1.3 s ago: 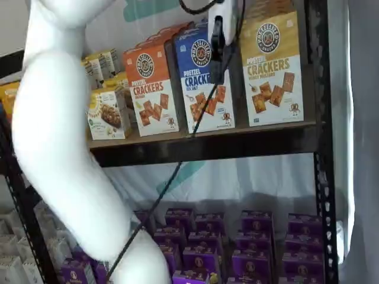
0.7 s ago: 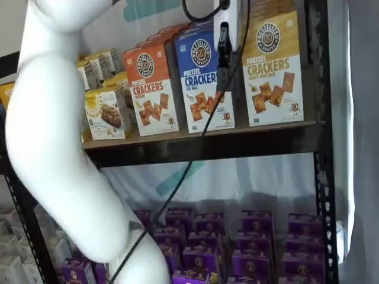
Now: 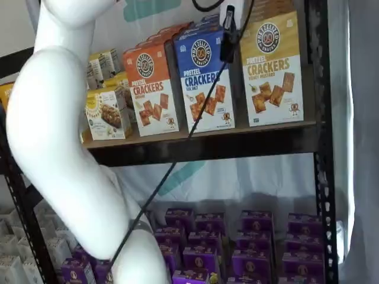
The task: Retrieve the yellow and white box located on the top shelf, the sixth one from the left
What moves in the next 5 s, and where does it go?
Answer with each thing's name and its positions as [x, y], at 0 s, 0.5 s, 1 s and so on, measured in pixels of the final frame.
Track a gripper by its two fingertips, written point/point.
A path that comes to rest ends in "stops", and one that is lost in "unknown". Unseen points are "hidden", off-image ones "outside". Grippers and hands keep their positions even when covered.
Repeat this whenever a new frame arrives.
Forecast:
yellow and white pretzel cracker box: [272, 69] [272, 69] [272, 69] [272, 69] [272, 69] [272, 69] [272, 69] [272, 70] [272, 70] [269, 70] [263, 70]
gripper: [227, 58]/[235, 32] [233, 40]/[241, 10] [241, 36]/[247, 8] [245, 35]/[250, 8] [250, 34]/[254, 10] [256, 38]/[258, 17] [257, 41]/[259, 23] [256, 44]/[258, 27] [256, 45]/[258, 30] [255, 42]/[256, 29] [249, 39]/[251, 24]

